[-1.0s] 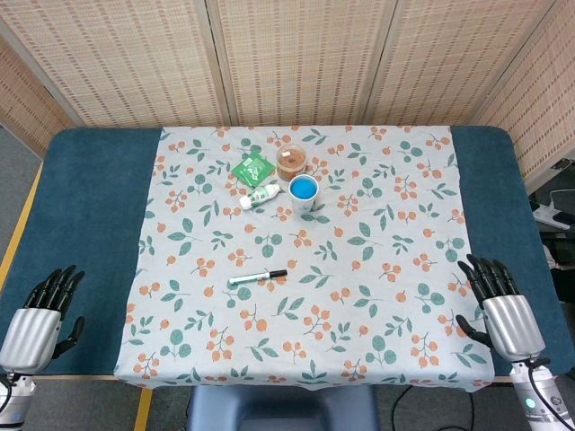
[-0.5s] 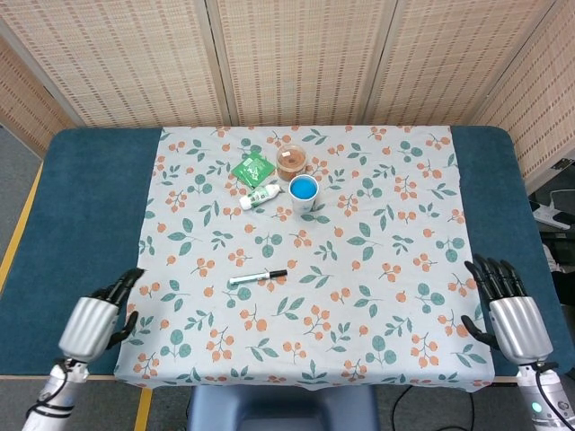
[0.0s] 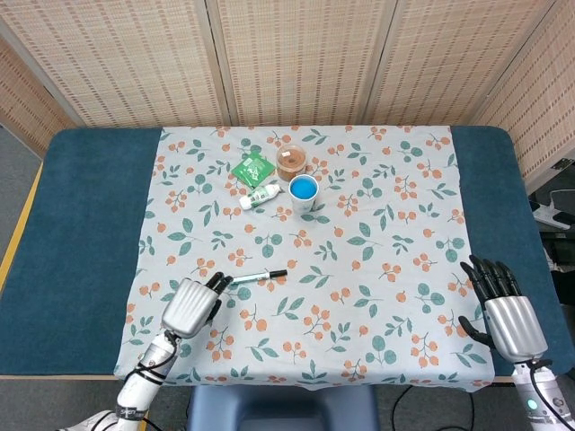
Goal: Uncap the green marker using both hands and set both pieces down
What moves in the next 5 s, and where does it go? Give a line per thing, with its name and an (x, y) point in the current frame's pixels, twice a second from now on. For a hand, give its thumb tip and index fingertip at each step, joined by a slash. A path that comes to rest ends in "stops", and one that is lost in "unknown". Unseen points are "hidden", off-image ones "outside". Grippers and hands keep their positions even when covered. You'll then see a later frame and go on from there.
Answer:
green and white marker body: (252, 277) (252, 277) (252, 277) (252, 278) (252, 279) (255, 282) (271, 295) (283, 302) (289, 305) (287, 300) (285, 300)
black marker cap: (279, 273) (279, 273) (279, 273) (279, 273) (278, 274) (283, 279) (301, 293) (315, 302) (321, 305) (318, 299) (316, 298)
left robot hand: (219, 302)/(231, 278) (249, 287)/(255, 272) (252, 284)/(257, 271) (250, 283)/(253, 273) (250, 284)/(252, 273) (253, 285)/(255, 274) (268, 297)/(271, 286) (280, 305)/(284, 294) (286, 307)/(290, 296) (283, 303)/(287, 291) (281, 303)/(285, 290)
right robot hand: (461, 318)/(462, 263) (460, 319)/(460, 264) (463, 317)/(463, 262) (461, 319)/(461, 264) (459, 320)/(459, 266) (452, 321)/(450, 267) (390, 318)/(381, 275) (342, 312)/(331, 287) (328, 313)/(320, 297) (326, 309)/(323, 299) (325, 307)/(322, 297)

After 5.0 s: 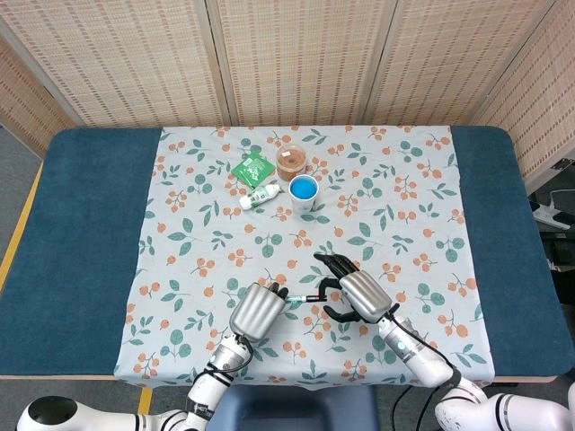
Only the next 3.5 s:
green and white marker body: (285, 300) (287, 301) (286, 302) (284, 299) (270, 292) (255, 285) (252, 278) (252, 278)
black marker cap: (316, 298) (318, 300) (317, 302) (321, 299) (338, 298) (347, 303) stops
left robot hand: (281, 303)/(285, 290) (283, 304)/(287, 292) (282, 304)/(286, 292) (279, 301)/(283, 290) (264, 295)/(268, 283) (253, 290)/(259, 274) (231, 289)/(241, 260) (194, 292)/(208, 251)
right robot hand: (325, 307)/(322, 297) (323, 306)/(316, 293) (322, 307)/(316, 297) (324, 304)/(319, 295) (341, 302)/(337, 293) (351, 307)/(344, 284) (383, 306)/(373, 261) (427, 300)/(420, 252)

